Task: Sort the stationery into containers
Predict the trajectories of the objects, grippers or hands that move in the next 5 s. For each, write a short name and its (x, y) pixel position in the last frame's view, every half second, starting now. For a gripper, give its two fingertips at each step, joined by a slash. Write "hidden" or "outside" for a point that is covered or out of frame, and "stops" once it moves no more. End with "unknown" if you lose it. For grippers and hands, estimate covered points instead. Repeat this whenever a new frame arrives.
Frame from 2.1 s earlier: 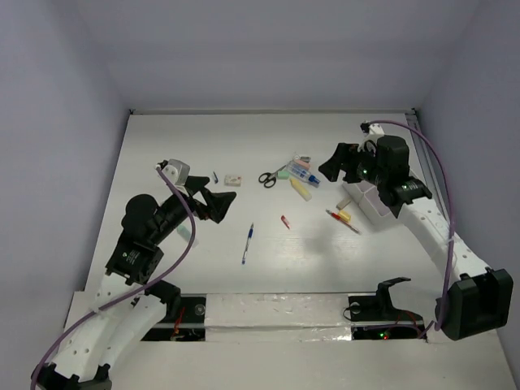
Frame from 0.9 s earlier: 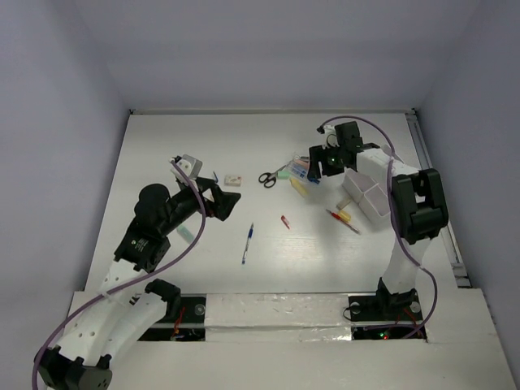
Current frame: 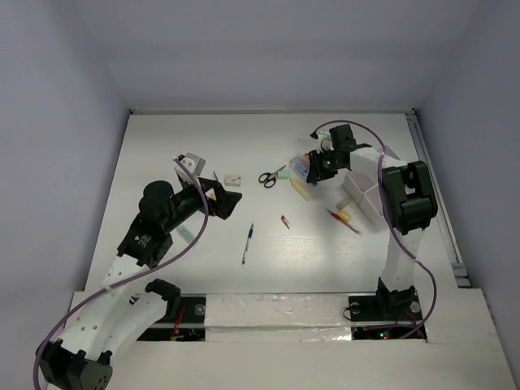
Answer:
clear bottle with blue cap: (303, 173) (292, 175) (273, 181) (268, 187) (262, 195) (260, 190) (258, 179) (249, 179) (238, 179) (235, 177) (258, 168)
robot's left gripper: (216, 182)/(241, 194) (221, 181)/(245, 191) (240, 180)/(257, 180) (253, 183)/(262, 178) (257, 183)/(261, 181) (258, 185)/(261, 183) (250, 169)/(251, 168) (235, 169)/(235, 169) (231, 171)/(231, 171) (230, 172)/(229, 172) (222, 168)/(232, 167)
robot's right gripper: (307, 180)/(311, 179) (305, 174)/(308, 172) (284, 192)/(287, 188) (279, 197)/(281, 194) (272, 205)/(274, 202) (271, 203)/(272, 199) (269, 202)/(276, 187) (249, 193)/(250, 180) (238, 180)/(240, 171) (235, 178)/(236, 173) (254, 156)/(258, 153)

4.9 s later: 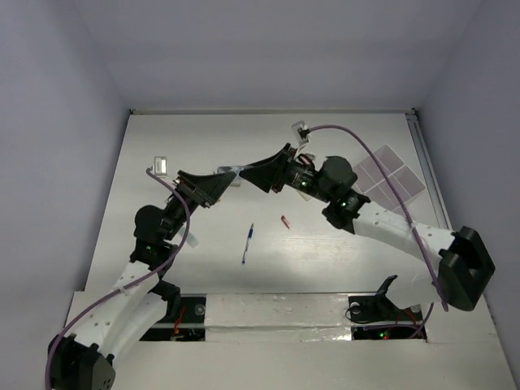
clear bottle with blue cap: (238, 171) (340, 156) (392, 150) (391, 150) (391, 154) (390, 158) (390, 162) hidden hidden hidden hidden
robot's left gripper: (229, 173)/(233, 172) (207, 185)/(230, 189) (219, 204)/(241, 218) (222, 207)/(243, 223) (224, 208)/(244, 225) (224, 208)/(245, 224) (224, 208)/(245, 223) (225, 208)/(247, 221) stops
robot's right gripper: (241, 168)/(244, 165) (339, 130)/(348, 132) (393, 146)/(402, 150) (392, 144)/(401, 147) (392, 147)/(401, 150) (388, 150)/(402, 155) (372, 131)/(391, 136) (305, 149)/(328, 148) (300, 156)/(319, 146) (299, 162)/(311, 155) (309, 156)/(317, 153)

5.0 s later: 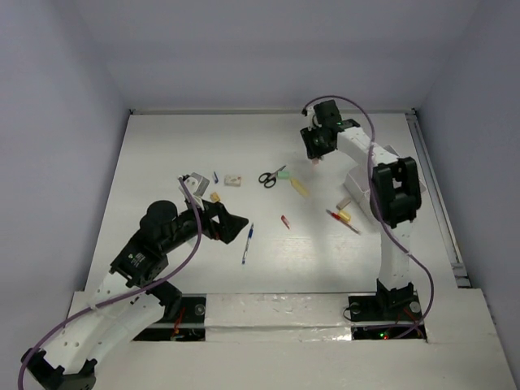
pink mini stapler: (315, 157) hidden hidden hidden hidden hidden hidden (370, 173) (370, 173) (370, 173) hidden
robot's left gripper: (225, 207)/(248, 219) (226, 208)/(247, 222) (225, 208)/(247, 223) (225, 208)/(247, 223) (225, 208)/(247, 223) (225, 208)/(247, 223) (217, 204)/(240, 216) (195, 195)/(224, 202) (194, 193)/(223, 200) (192, 193)/(221, 199) (191, 193)/(219, 204)
robot's right gripper: (309, 156)/(317, 152) (354, 142)/(365, 141) (374, 155)/(384, 153) (376, 162)/(386, 159) (374, 164)/(388, 160) (369, 167)/(386, 163) (283, 158)/(298, 154) (234, 179)/(244, 167) (227, 191)/(236, 178) (236, 184)/(240, 180) (326, 144)/(333, 142)

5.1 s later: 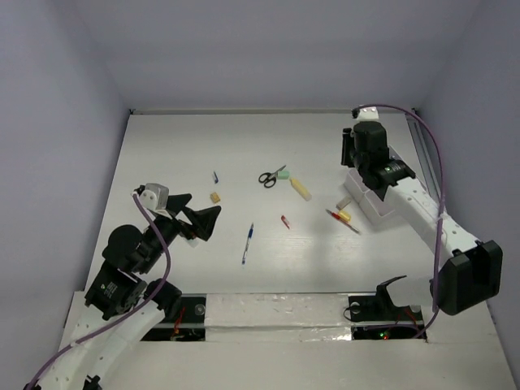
black-handled scissors: (271, 177) (271, 177) (271, 177) (271, 177) (271, 177) (271, 177) (269, 175) (263, 163) (257, 151) (262, 164) (261, 166)
robot's left gripper: (192, 194)/(220, 206) (193, 196)/(220, 209) (192, 196)/(220, 208) (193, 195)/(221, 207) (190, 193)/(219, 202) (183, 190)/(213, 196) (185, 190)/(215, 196) (188, 191)/(217, 198) (200, 186)/(226, 192) (244, 183)/(258, 187) (250, 176)/(262, 178)
robot's right gripper: (343, 149)/(351, 149) (372, 174)/(380, 173) (376, 168)/(383, 167) (370, 166)/(388, 163) (278, 169)/(284, 166) (257, 180)/(263, 175) (259, 180)/(259, 180) (249, 180)/(249, 180) (245, 147)/(245, 147) (253, 159)/(253, 159) (252, 159)/(252, 159)

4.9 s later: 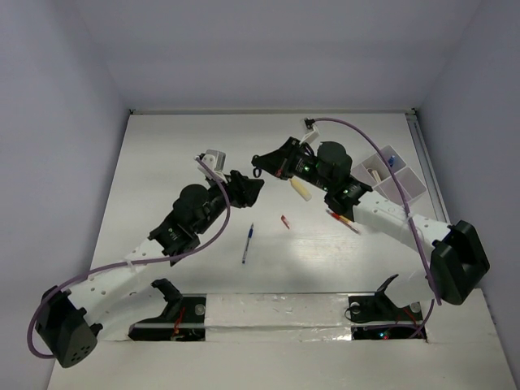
black-handled scissors: (262, 166) (261, 167) (260, 171) (266, 188) (282, 222) (284, 223) (284, 222) (313, 180) hidden hidden hidden
robot's left gripper: (249, 177)/(261, 179) (253, 173)/(259, 174) (254, 176)/(255, 177) (257, 195)/(258, 196) (270, 226)/(270, 228) (274, 224)/(274, 226) (272, 221)/(274, 224) (244, 195)/(261, 222) (231, 208)/(249, 235) (226, 207)/(244, 235) (226, 207)/(245, 235)
robot's right gripper: (253, 159)/(253, 159) (252, 162)/(252, 162) (250, 167)/(253, 168) (271, 186)/(274, 176) (281, 212)/(279, 192) (274, 220)/(272, 206) (272, 212)/(272, 212) (316, 160)/(316, 160) (413, 154)/(413, 154) (437, 157)/(437, 157) (427, 150)/(427, 150)

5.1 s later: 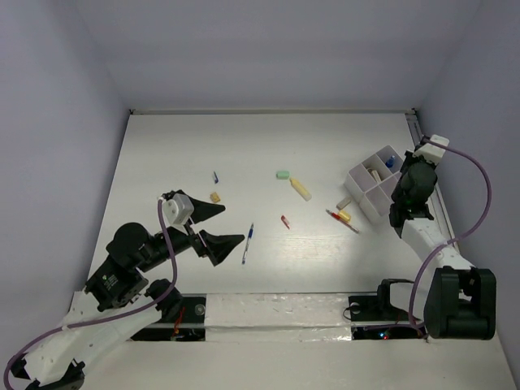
robot's left gripper: (226, 207)/(245, 235) (227, 206)/(246, 233) (226, 206)/(246, 232) (221, 198)/(245, 218) (199, 190)/(230, 197) (163, 184)/(196, 180) (166, 183)/(198, 179) (169, 180)/(200, 179) (183, 182)/(214, 189) (187, 185)/(217, 194) (188, 185)/(218, 194)
robot's right gripper: (426, 151)/(426, 151) (423, 155)/(423, 155) (411, 153)/(432, 161) (348, 136)/(360, 135) (261, 166)/(271, 160) (207, 197)/(219, 188) (211, 204)/(221, 196) (238, 196)/(238, 196) (367, 180)/(370, 180) (394, 194)/(397, 196) (393, 192)/(403, 197)

